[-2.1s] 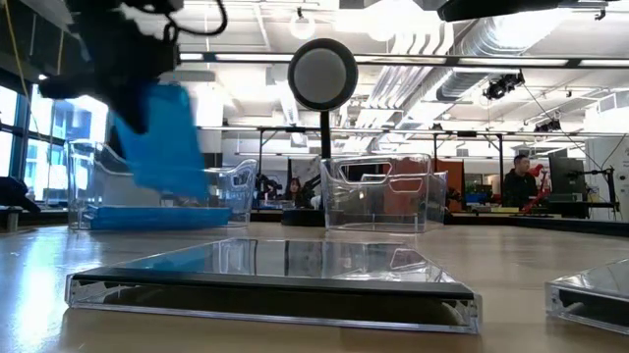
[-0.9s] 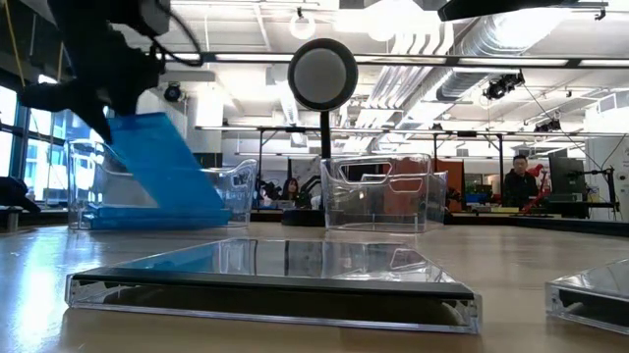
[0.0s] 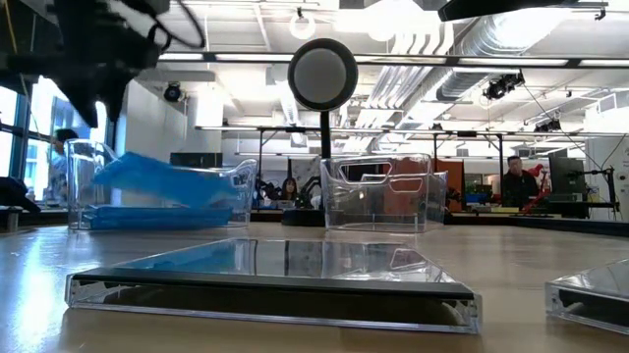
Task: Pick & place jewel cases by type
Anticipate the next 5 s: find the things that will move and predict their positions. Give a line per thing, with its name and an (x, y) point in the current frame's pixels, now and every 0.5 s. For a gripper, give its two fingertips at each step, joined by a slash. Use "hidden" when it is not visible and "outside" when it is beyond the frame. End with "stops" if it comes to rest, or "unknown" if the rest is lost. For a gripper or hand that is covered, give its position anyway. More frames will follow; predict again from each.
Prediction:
translucent blue disc case: (164, 183) (165, 207) stops
clear jewel case with black tray: (285, 279) (285, 279) (285, 279) (283, 279) (282, 279) (273, 260) (274, 244) (279, 241) stops
clear jewel case with black tray: (611, 295) (611, 295) (611, 295) (611, 295) (611, 295) (598, 290) (574, 285) (564, 283) stops
robot's left gripper: (113, 104)/(94, 109) (177, 73)/(165, 64) (175, 59)/(155, 30) (195, 105)/(159, 70) (199, 101)/(164, 69) (194, 99)/(154, 65) (170, 163)/(158, 150) (189, 173)/(196, 163) (187, 221)/(194, 216) (191, 221)/(196, 220) (197, 219)/(203, 216)
robot's right gripper: (446, 11)/(440, 13) (420, 42)/(413, 49) (409, 50)/(391, 61) (425, 60)/(378, 79) (354, 241)/(296, 223) (307, 290)/(285, 259) (292, 181)/(283, 166) (366, 203)/(356, 196) (358, 211)/(348, 208) (353, 223)/(343, 218) (367, 215)/(351, 208)

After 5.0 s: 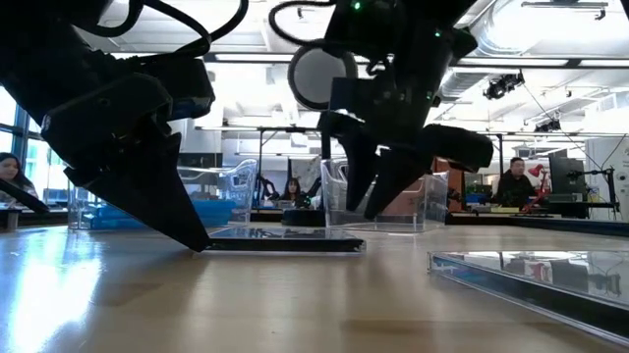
clear jewel case with black tray: (281, 241) (285, 242) (289, 242) (288, 244) (283, 247) (287, 245) (289, 244) (289, 245) (296, 245) (312, 245) (312, 245)
robot's left gripper: (197, 219)/(203, 216) (198, 218)/(202, 217) (205, 215)/(201, 215) (196, 219)/(186, 224) (194, 221)/(184, 226) (189, 226)/(177, 230) (188, 226)/(177, 231) (194, 222)/(184, 227) (200, 219)/(186, 222) (184, 209)/(158, 214) (197, 206)/(185, 214)
robot's right gripper: (367, 215)/(351, 208) (356, 239)/(342, 229) (334, 227)/(320, 219) (362, 236)/(344, 230) (380, 239)/(363, 235) (389, 239)/(373, 232) (387, 239)/(374, 234) (386, 238)/(372, 229) (399, 230)/(385, 222) (422, 236)/(411, 231) (410, 233)/(399, 230)

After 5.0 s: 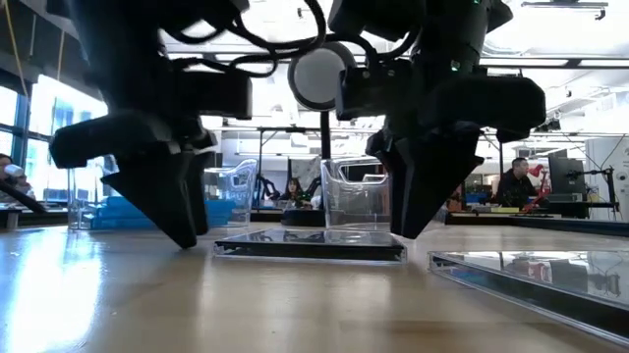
clear jewel case with black tray: (312, 245) (313, 243) (327, 242) (333, 241) (336, 219) (339, 197) (342, 175) (327, 176) (326, 178) (335, 178) (325, 182)
robot's left gripper: (197, 206)/(185, 214) (218, 209)/(206, 217) (221, 207)/(213, 213) (259, 220)/(255, 225) (274, 173)/(271, 174) (327, 94)/(329, 89) (319, 134)/(319, 133) (311, 120)/(309, 129) (305, 101)/(304, 117) (320, 85)/(307, 109) (309, 106)/(295, 121)
robot's right gripper: (410, 233)/(399, 230) (401, 240)/(394, 234) (415, 234)/(408, 229) (413, 264)/(406, 258) (413, 265)/(405, 259) (401, 263)/(392, 257) (372, 254)/(366, 248) (375, 255)/(368, 249) stops

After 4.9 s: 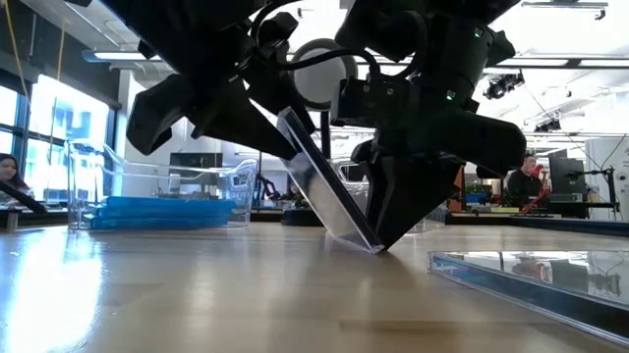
clear jewel case with black tray: (328, 182) (313, 180) (320, 163) (335, 145) (339, 116) (359, 124) (382, 141) (395, 158) (391, 175) (388, 198) (385, 224)
robot's left gripper: (314, 100)/(296, 120) (301, 109)/(294, 116) (301, 99)/(295, 106) (318, 71)/(313, 78) (319, 62)/(317, 65) (358, 24)/(358, 26) (388, 66)/(388, 68) (390, 111)/(391, 114) (384, 118)/(385, 122) (378, 117)/(378, 128) (373, 125)/(371, 136)
robot's right gripper: (379, 256)/(369, 250) (379, 256)/(368, 249) (405, 206)/(389, 205) (441, 204)/(424, 203) (489, 127)/(474, 128) (510, 28)/(496, 36) (526, 23)/(509, 31) (530, 88)/(515, 90) (498, 76)/(486, 79) (490, 61)/(479, 66) (482, 53)/(472, 59)

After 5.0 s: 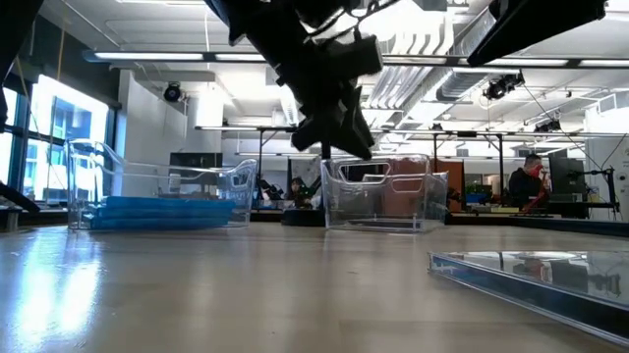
clear jewel case with black tray: hidden hidden hidden hidden hidden (22, 267) (60, 266) (109, 266) (157, 266) (190, 266) (201, 266)
robot's left gripper: (373, 125)/(371, 136) (370, 66)/(367, 74) (219, 25)/(219, 24) outside outside outside outside (71, 205)/(71, 205) (44, 199)/(43, 199) (81, 211)/(81, 211) (124, 194)/(124, 194)
robot's right gripper: (482, 53)/(472, 59) (433, 121)/(434, 119) (395, 140)/(395, 140) (376, 122)/(376, 122) (357, 103)/(357, 103) (311, 157)/(311, 157) (276, 220)/(275, 220) (293, 228)/(287, 229) (333, 229)/(326, 226) (345, 253)/(338, 250) (341, 262)/(334, 258)

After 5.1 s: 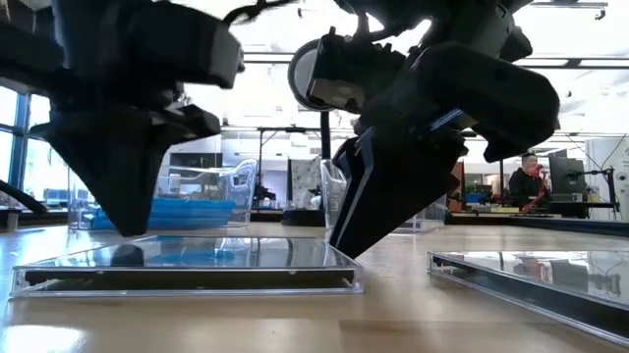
clear jewel case with black tray: (202, 266) (202, 266) (200, 266) (193, 259) (209, 227) (234, 200) (258, 173) (279, 152) (280, 152) (276, 153) (267, 155)
robot's left gripper: (124, 192)/(124, 192) (61, 177)/(61, 177) (76, 225)/(76, 225) (109, 218)/(109, 218) (140, 144)/(140, 144) (235, 56)/(235, 56) (254, 92)/(238, 96) (250, 76)/(230, 84) (244, 53)/(224, 65) (248, 44)/(230, 56) (249, 42)/(231, 56)
robot's right gripper: (340, 263)/(333, 259) (344, 267)/(337, 262) (345, 267)/(333, 261) (328, 262)/(316, 251) (330, 263)/(319, 252) (327, 260)/(317, 251) (325, 258)/(314, 250) (327, 260)/(315, 251) (328, 260)/(316, 251) (329, 260)/(317, 252) (334, 261)/(319, 254)

